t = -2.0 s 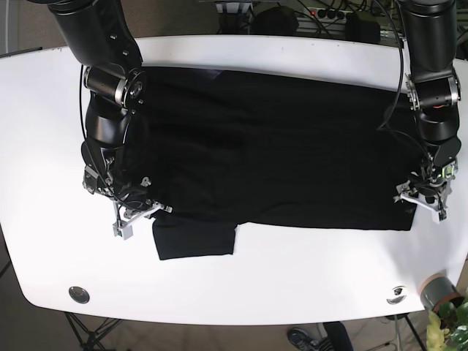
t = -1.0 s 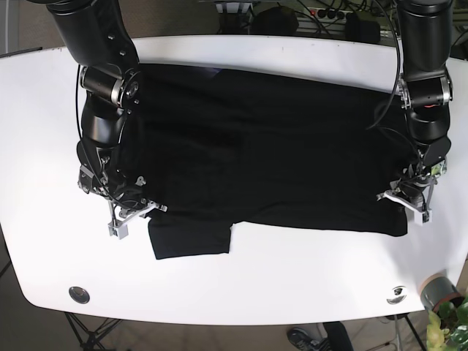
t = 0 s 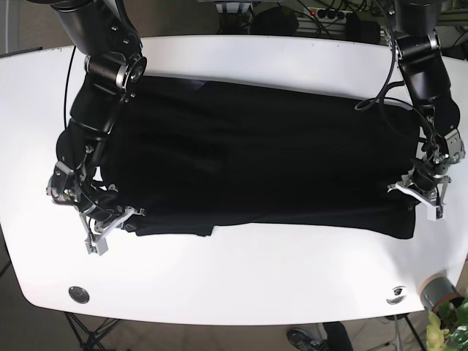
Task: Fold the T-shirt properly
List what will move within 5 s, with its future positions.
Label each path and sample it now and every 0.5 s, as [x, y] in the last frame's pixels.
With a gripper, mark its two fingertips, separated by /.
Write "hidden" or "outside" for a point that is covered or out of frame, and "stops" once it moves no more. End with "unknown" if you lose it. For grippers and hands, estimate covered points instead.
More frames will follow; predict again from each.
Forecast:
black T-shirt with orange sun print: [256, 155] [256, 140] [256, 127] [256, 113] [256, 105] stops
robot's left gripper: [406, 210]/[405, 210] [411, 184]/[410, 184] [420, 157]/[420, 157] [420, 133]/[419, 133] [432, 130]/[412, 128] [435, 146]/[414, 145] [434, 149]/[415, 150] [428, 149]/[409, 150] [427, 152]/[408, 153] [415, 148]/[397, 150] [402, 150]/[402, 150]
robot's right gripper: [134, 221]/[131, 221] [127, 188]/[125, 188] [128, 147]/[126, 147] [132, 128]/[130, 128] [144, 121]/[113, 123] [146, 157]/[115, 157] [158, 168]/[130, 168] [157, 162]/[145, 163] [150, 170]/[148, 170] stops

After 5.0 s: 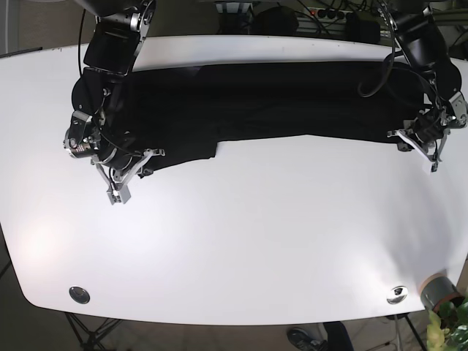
black T-shirt with orange sun print: [256, 105] [265, 112] [265, 108] [265, 108] [265, 108] [263, 114] [261, 123] [258, 135] [252, 154] stops
robot's left gripper: [402, 150]/[402, 150] [420, 168]/[419, 168] [438, 135]/[438, 135] [431, 109]/[430, 109] [438, 131]/[416, 125] [425, 119]/[403, 113] [411, 111]/[390, 104] [403, 143]/[383, 138] [394, 157]/[374, 152] [397, 173]/[375, 169] [424, 161]/[398, 162]
robot's right gripper: [149, 171]/[148, 171] [139, 176]/[137, 176] [133, 154]/[132, 155] [135, 139]/[133, 139] [149, 142]/[114, 142] [171, 120]/[151, 124] [170, 118]/[150, 122] [160, 155]/[142, 156] [149, 176]/[131, 176] [149, 180]/[132, 180] [149, 175]/[132, 175]

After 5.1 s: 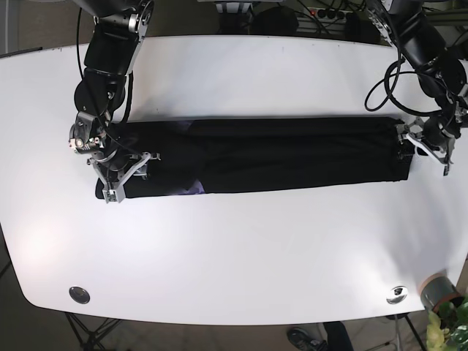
black T-shirt with orange sun print: [252, 154] [252, 154] [252, 154] [253, 154] [252, 156] [239, 160] [218, 160] [215, 160] stops
robot's left gripper: [420, 157]/[395, 159] [417, 145]/[394, 149] [406, 155]/[384, 160] [399, 153]/[391, 155] [403, 162]/[401, 162] [351, 176]/[348, 175] [291, 183]/[289, 182] [274, 183]/[271, 182] [261, 182]/[239, 169] [237, 196]/[215, 174] [313, 209]/[286, 200]
robot's right gripper: [149, 176]/[132, 176] [150, 176]/[132, 176] [150, 176]/[133, 176] [150, 176]/[133, 176] [150, 176]/[133, 176] [154, 176]/[136, 176] [155, 176]/[138, 176] [155, 176]/[138, 176] [156, 176]/[139, 176] [157, 177]/[139, 176] [136, 200]/[113, 193]

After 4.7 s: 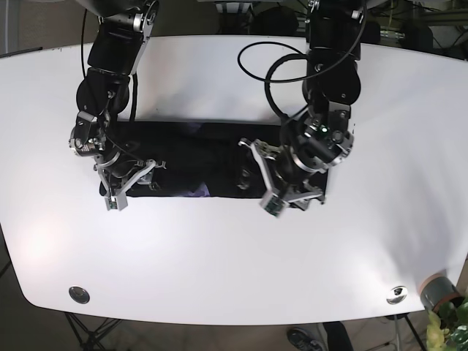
black T-shirt with orange sun print: [214, 159] [214, 159] [214, 159] [214, 159] [216, 159] [218, 157] [203, 160] [192, 163] [193, 164] stops
robot's left gripper: [270, 206]/[245, 189] [326, 201]/[313, 198] [327, 186]/[326, 186] [326, 170]/[326, 170] [330, 166]/[330, 166] [331, 167]/[330, 166] [309, 165]/[308, 165] [261, 161]/[261, 160] [247, 156]/[247, 156] stops
robot's right gripper: [158, 187]/[141, 186] [122, 204]/[100, 193] [90, 186]/[75, 170] [104, 170]/[90, 154] [136, 175]/[120, 161] [137, 164]/[132, 160] [119, 178]/[116, 177] [131, 183]/[128, 183] [177, 178]/[173, 179] [208, 183]/[204, 183] [219, 176]/[196, 182]

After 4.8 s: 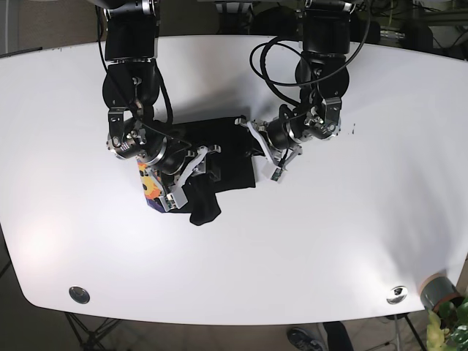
black T-shirt with orange sun print: [196, 165] [196, 164] [197, 163] [197, 163] [196, 163] [196, 162] [208, 175] [221, 187] [228, 193] stops
robot's left gripper: [245, 154]/[244, 154] [245, 154]/[244, 154] [255, 168]/[254, 168] [260, 174]/[259, 174] [209, 157]/[209, 156] [231, 146]/[230, 146] [251, 177]/[250, 176] [270, 210]/[270, 210] [274, 215]/[273, 215] stops
robot's right gripper: [215, 179]/[202, 182] [221, 179]/[194, 187] [211, 169]/[183, 175] [171, 200]/[155, 201] [160, 217]/[154, 217] [160, 201]/[154, 200] [158, 195]/[152, 195] [162, 168]/[156, 169] [202, 153]/[195, 154] [160, 182]/[153, 183] [166, 190]/[160, 190]

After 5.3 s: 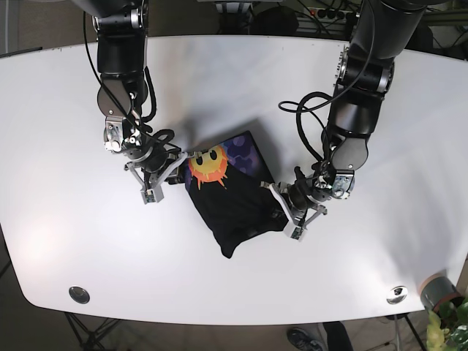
black T-shirt with orange sun print: [233, 191] [240, 184] [244, 184] [245, 184] [251, 184] [257, 185] [288, 183] [358, 173] [417, 154] [450, 129] [467, 116]
robot's left gripper: [274, 213]/[273, 213] [271, 217]/[271, 217] [277, 231]/[268, 227] [288, 255]/[264, 247] [257, 219]/[227, 209] [260, 191]/[232, 181] [293, 181]/[265, 173] [378, 169]/[352, 161] [443, 144]/[420, 138] outside/[457, 114] outside/[461, 124]
robot's right gripper: [183, 178]/[177, 179] [198, 157]/[191, 158] [197, 159]/[191, 160] [196, 162]/[189, 163] [172, 174]/[165, 174] [168, 172]/[161, 173] [167, 172]/[161, 173] [167, 172]/[161, 172] [167, 173]/[161, 173] [165, 173]/[158, 174] [164, 172]/[157, 173]

